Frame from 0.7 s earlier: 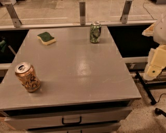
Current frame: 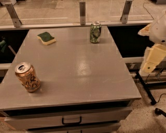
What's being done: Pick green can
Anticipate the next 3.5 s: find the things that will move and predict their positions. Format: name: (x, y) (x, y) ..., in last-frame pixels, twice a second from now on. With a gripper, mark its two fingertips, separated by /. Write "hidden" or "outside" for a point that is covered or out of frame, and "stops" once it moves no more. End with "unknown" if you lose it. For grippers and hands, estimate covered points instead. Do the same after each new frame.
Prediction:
robot gripper: (142, 74)/(138, 33) (130, 64)/(130, 30) (119, 55)/(121, 28) (108, 49)/(114, 26) (100, 45)/(106, 25) (94, 41)/(100, 25) (93, 37)/(98, 24) (92, 33)/(96, 23)

